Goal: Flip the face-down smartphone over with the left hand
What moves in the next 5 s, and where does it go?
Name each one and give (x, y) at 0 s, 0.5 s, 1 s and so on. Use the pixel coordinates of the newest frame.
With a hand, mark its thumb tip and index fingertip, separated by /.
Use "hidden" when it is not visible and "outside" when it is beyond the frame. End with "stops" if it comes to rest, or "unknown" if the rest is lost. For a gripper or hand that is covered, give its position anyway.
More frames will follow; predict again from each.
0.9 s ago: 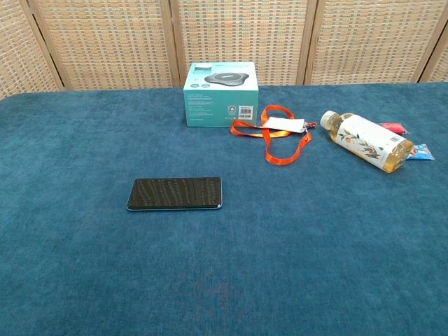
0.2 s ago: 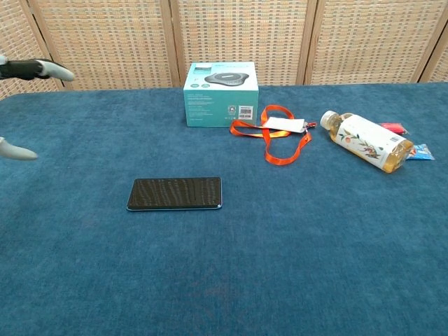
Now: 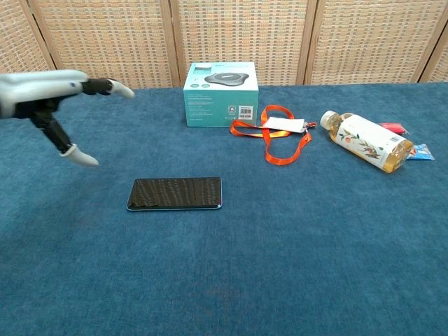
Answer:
light blue smartphone: (175, 193) (175, 193) (175, 193) (175, 193) (176, 193) (174, 189) (185, 173) (210, 153) (225, 146) (195, 158) (186, 180)
left robot hand: (98, 164)/(134, 95) (199, 194)/(221, 149) (196, 202)/(214, 160) (201, 213)/(216, 173) (204, 216)/(217, 176) (201, 207)/(212, 172) (209, 183)/(217, 147) (225, 151)/(227, 115) (226, 136)/(220, 100) (189, 146)/(177, 104) (126, 123)/(120, 69)

